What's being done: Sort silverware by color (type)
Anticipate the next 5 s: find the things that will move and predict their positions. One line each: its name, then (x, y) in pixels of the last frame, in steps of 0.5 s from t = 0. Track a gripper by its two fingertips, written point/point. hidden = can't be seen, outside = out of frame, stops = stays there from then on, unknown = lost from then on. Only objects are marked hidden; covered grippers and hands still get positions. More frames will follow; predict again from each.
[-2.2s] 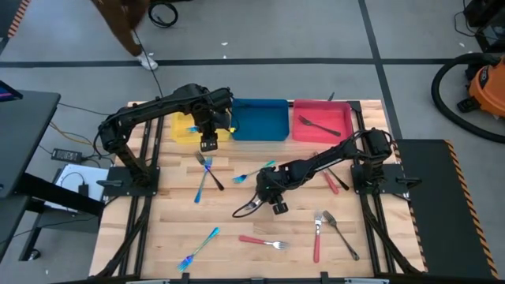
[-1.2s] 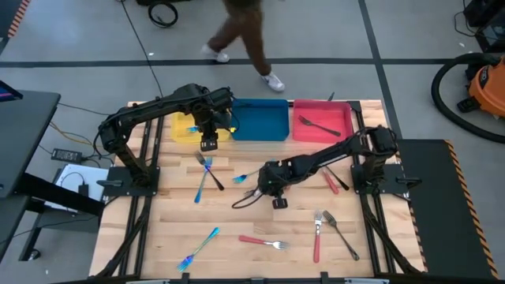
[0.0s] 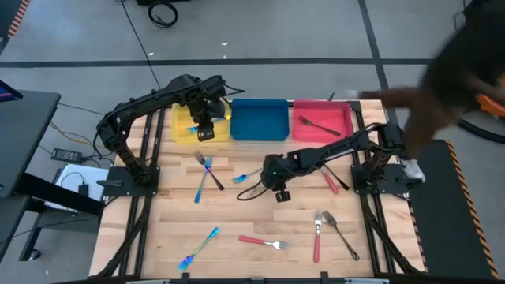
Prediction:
pink-handled fork: (269, 181) (271, 177) (271, 177) (269, 154) (266, 131) (264, 114) (264, 118) (264, 122) stops
robot's left gripper: (209, 127)/(210, 132) (210, 126)/(211, 131) (210, 126)/(211, 131) (210, 127)/(210, 132) (211, 128)/(212, 132) (211, 133)/(211, 138) (217, 134)/(218, 139) (220, 132)/(221, 137) (221, 132)/(221, 137) (222, 133)/(223, 137) (223, 149)/(224, 154)
robot's right gripper: (267, 189)/(266, 183) (269, 186)/(268, 180) (270, 184)/(269, 182) (266, 158)/(266, 156) (268, 118)/(269, 117) (268, 119)/(268, 118) (268, 122)/(268, 120) (270, 126)/(270, 124) (268, 125)/(268, 122) (268, 120)/(269, 115) (272, 125)/(273, 120)

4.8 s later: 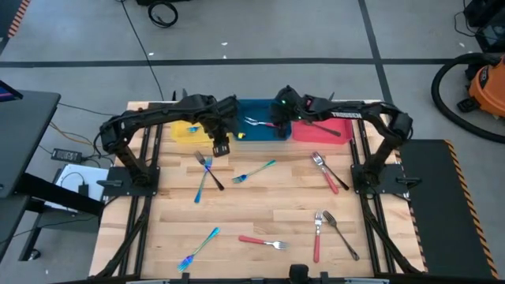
robot's left gripper: (226, 140)/(227, 145) (217, 161)/(218, 167) (213, 177)/(215, 182) (219, 178)/(221, 183) (224, 181)/(225, 186) stops
robot's right gripper: (269, 121)/(270, 117) (276, 134)/(277, 129) (289, 154)/(289, 149) (312, 170)/(313, 166) (326, 177)/(328, 173) (328, 181)/(331, 178) (322, 170)/(326, 167) (321, 175)/(324, 171) (324, 174)/(328, 169) (321, 173)/(326, 168) (322, 171)/(324, 169)

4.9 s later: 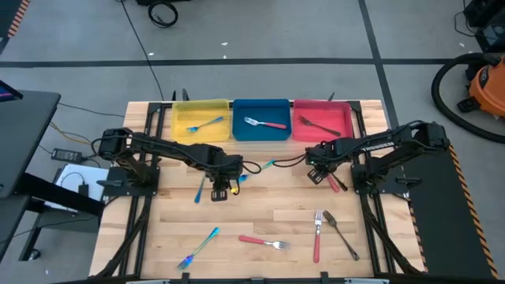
pink-handled fork: (326, 172) (326, 172) (320, 165) (298, 131) (290, 100) (280, 90) (278, 90) (278, 93) (277, 99) (277, 106) (274, 113)
robot's left gripper: (226, 181)/(226, 186) (226, 180)/(226, 186) (229, 179)/(229, 185) (225, 161)/(226, 166) (220, 144)/(220, 149) (216, 133)/(217, 138) (219, 122)/(220, 127) (216, 128)/(218, 132) (214, 134)/(215, 138) (217, 141)/(218, 146) (219, 141)/(219, 146)
robot's right gripper: (321, 172)/(324, 169) (322, 170)/(322, 170) (312, 164)/(312, 164) (296, 130)/(296, 130) (287, 94)/(287, 94) (274, 84)/(274, 84) (268, 89)/(268, 89) (270, 86)/(271, 86) (271, 87)/(271, 87) (268, 103)/(268, 102) (265, 113)/(265, 112)

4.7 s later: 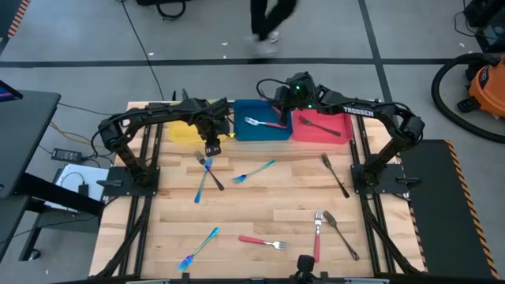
pink-handled fork: (277, 108) (273, 116) (268, 124) (266, 129) stops
black fork: (209, 170) (209, 170) (209, 170) (209, 170) (209, 170) (209, 170) (209, 170) (209, 170) (209, 169) (209, 167) (215, 160)
robot's left gripper: (216, 142)/(217, 147) (219, 141)/(219, 146) (219, 141)/(219, 146) (216, 143)/(217, 147) (208, 157)/(208, 162) (212, 168)/(211, 173) (212, 169)/(210, 174) (213, 170)/(211, 175) (212, 172)/(212, 172) (214, 170)/(214, 170) (216, 162)/(216, 162)
robot's right gripper: (269, 104)/(269, 104) (264, 118)/(265, 117) (263, 124)/(263, 123) (262, 122)/(263, 118) (263, 123)/(264, 118) (263, 128)/(263, 123) (264, 131)/(265, 126) (264, 131)/(265, 126) (264, 131)/(265, 126) (264, 129)/(265, 124) (275, 119)/(276, 113)

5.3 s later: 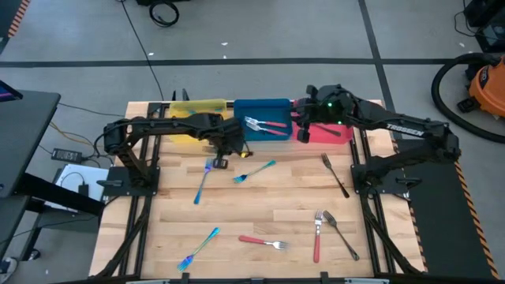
black fork: (225, 151) (248, 133) (268, 125) (270, 124) (272, 123) (274, 122) (276, 123) (289, 123) (299, 119) (310, 119) (315, 123)
robot's left gripper: (232, 151)/(232, 151) (257, 136)/(257, 136) (273, 124)/(273, 124) (275, 121)/(275, 121) (276, 120)/(276, 120) (277, 119)/(277, 119) (277, 120)/(277, 120) (267, 119)/(268, 126) (251, 124)/(251, 130) (250, 124)/(251, 130) (247, 126)/(248, 133)
robot's right gripper: (284, 117)/(286, 112) (292, 130)/(293, 125) (289, 138)/(291, 133) (279, 127)/(282, 123) (278, 120)/(281, 115) (280, 116)/(281, 114) (282, 114)/(282, 113) (296, 108)/(296, 107) (314, 110)/(314, 109) (323, 118)/(324, 117) (318, 126)/(318, 126)

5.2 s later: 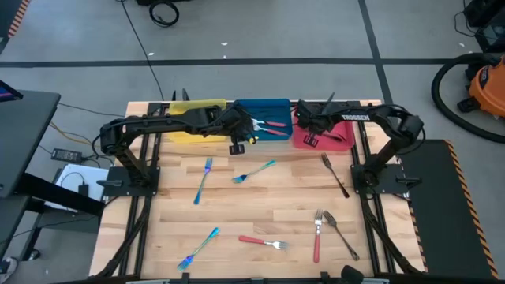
iridescent blue fork: (254, 172) (254, 172) (254, 172) (254, 172) (254, 172) (254, 172) (254, 171) (253, 170) (252, 168) (242, 165) (233, 148)
robot's left gripper: (247, 126)/(248, 132) (246, 126)/(247, 133) (242, 129)/(243, 135) (242, 134)/(242, 140) (249, 149)/(250, 155) (255, 165)/(256, 171) (255, 168)/(256, 174) (254, 168)/(255, 173) (253, 171)/(253, 171) (245, 166)/(245, 166) (235, 147)/(235, 147)
robot's right gripper: (316, 128)/(316, 127) (315, 124)/(316, 122) (317, 123)/(319, 119) (314, 114)/(317, 109) (310, 105)/(313, 101) (308, 109)/(311, 105) (306, 114)/(309, 110) stops

